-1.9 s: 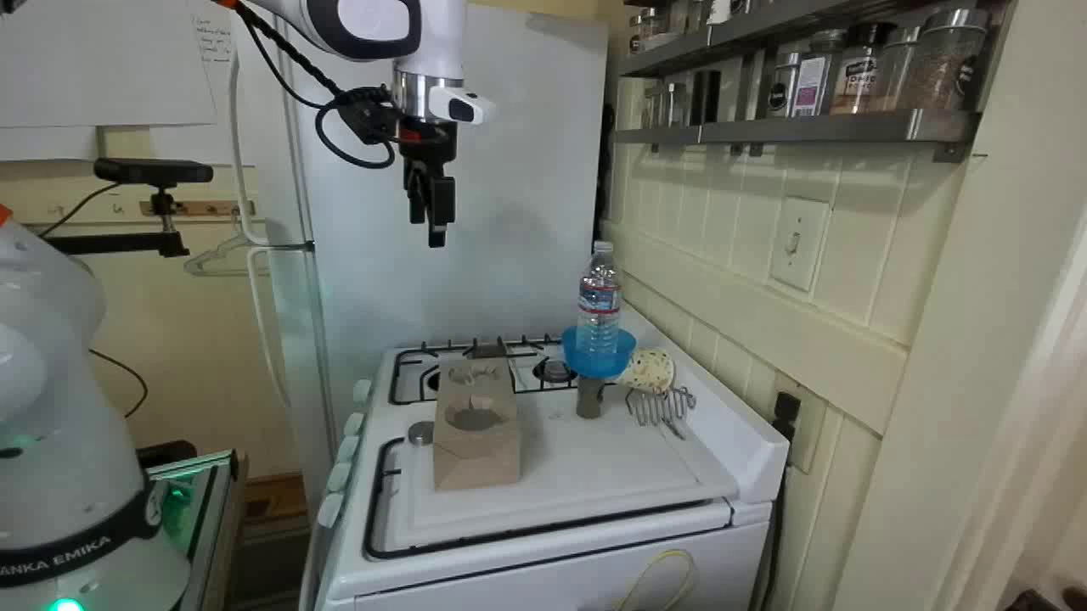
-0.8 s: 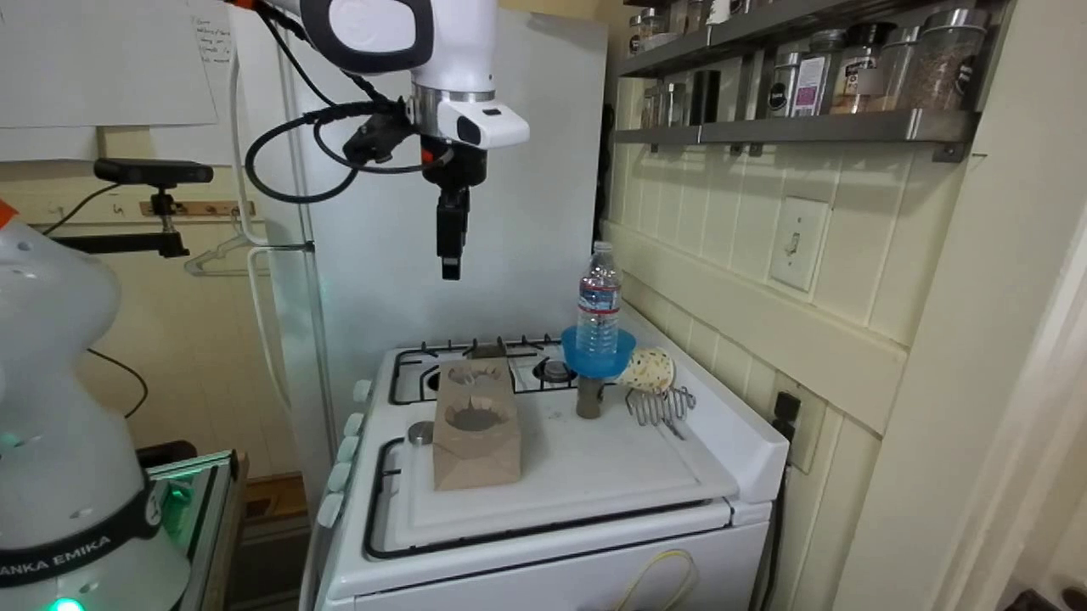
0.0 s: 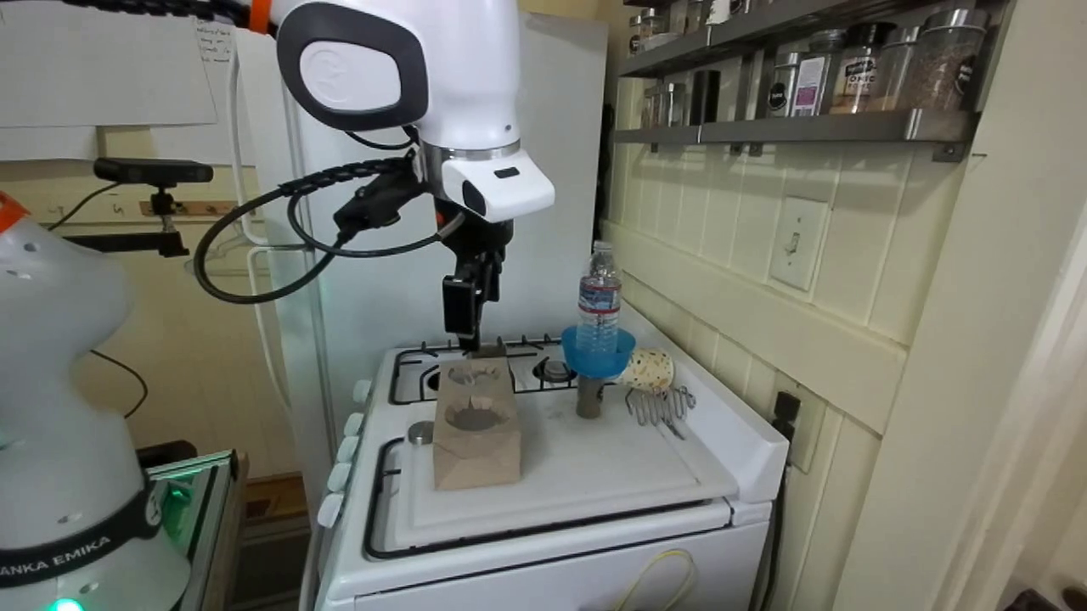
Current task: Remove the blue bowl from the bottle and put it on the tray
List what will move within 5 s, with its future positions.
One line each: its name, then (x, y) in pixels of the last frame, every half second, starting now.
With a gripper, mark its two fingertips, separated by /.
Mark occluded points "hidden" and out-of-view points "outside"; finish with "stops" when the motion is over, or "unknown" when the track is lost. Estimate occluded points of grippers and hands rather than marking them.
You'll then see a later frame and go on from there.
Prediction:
gripper: (471, 350)/(489, 305) (507, 352)/(512, 295) (539, 362)/(525, 297) (567, 369)/(549, 303) (602, 358)/(579, 293) (616, 368)/(593, 303) (625, 381)/(602, 322) (629, 387)/(608, 330) (621, 388)/(603, 338) (615, 389)/(603, 353) (616, 386)/(605, 353)

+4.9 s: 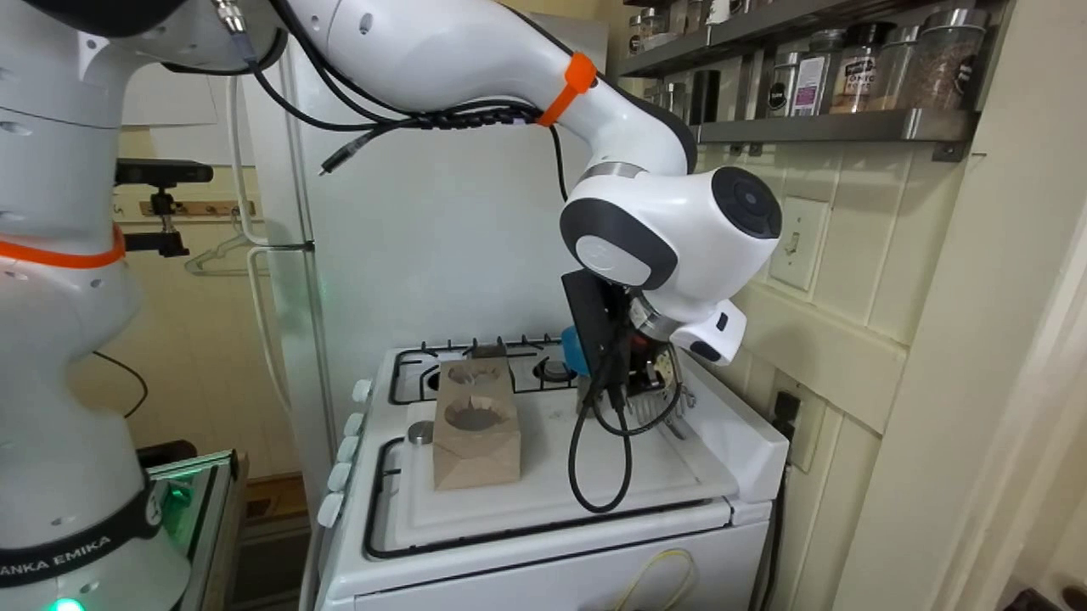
blue bowl: (598, 353) (597, 351) (596, 348) (604, 350) (614, 379) (615, 403) (616, 426) (617, 445) stops
gripper: (617, 389)/(605, 351) (612, 376)/(608, 362) (610, 372)/(609, 370) (620, 373)/(619, 371) (628, 398)/(628, 395) (621, 454)/(621, 451) (613, 457)/(612, 454) (622, 472)/(621, 463) (627, 481)/(624, 433) (628, 479)/(624, 416) (566, 426)/(564, 364)

